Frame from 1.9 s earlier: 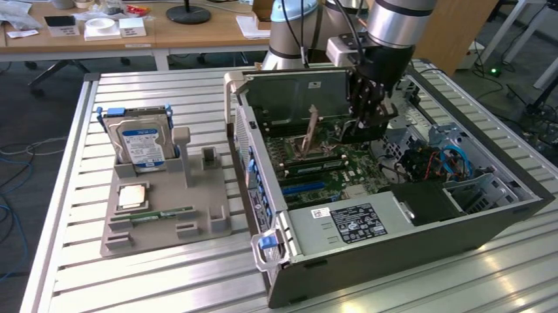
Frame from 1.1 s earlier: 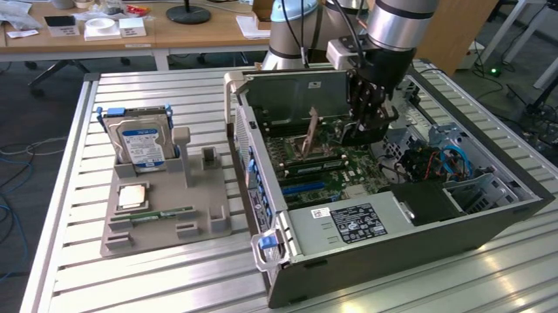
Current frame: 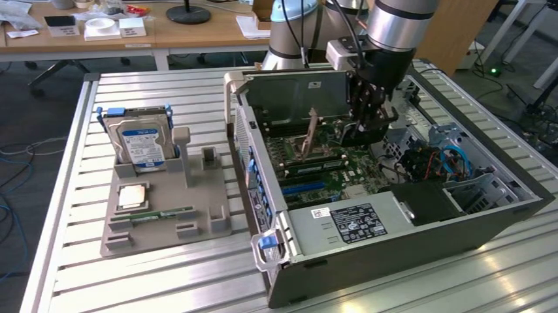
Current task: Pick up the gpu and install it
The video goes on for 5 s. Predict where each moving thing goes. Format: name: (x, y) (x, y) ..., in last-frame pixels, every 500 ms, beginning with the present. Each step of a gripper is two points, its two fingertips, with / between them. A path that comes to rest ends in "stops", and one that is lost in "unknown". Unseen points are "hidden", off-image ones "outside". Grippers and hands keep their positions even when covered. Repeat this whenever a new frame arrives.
graphics card with metal bracket: (342, 133) (339, 133) (336, 134) (334, 134) (333, 135) (333, 135) (333, 136) (331, 137) (329, 140) stops
gripper: (308, 128)/(312, 135) (306, 129)/(310, 135) (304, 129)/(308, 136) (301, 130)/(306, 136) (301, 130)/(305, 136) (300, 130)/(305, 137) (300, 131)/(304, 138) (299, 133)/(303, 139) (297, 135)/(301, 141) (295, 137)/(299, 144) (293, 139)/(297, 145)

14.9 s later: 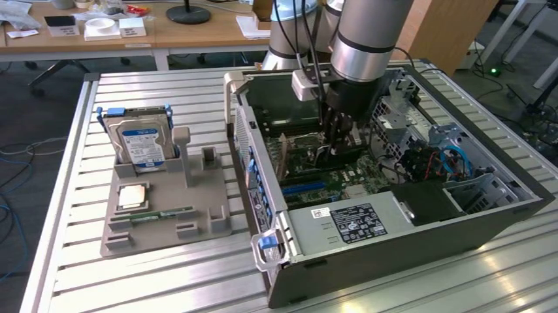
gripper: (283, 153)/(287, 160) (284, 154)/(288, 161) (283, 157)/(287, 163) (282, 158)/(286, 165) (281, 159)/(285, 166) (281, 159)/(285, 166) (280, 160)/(283, 167) stops

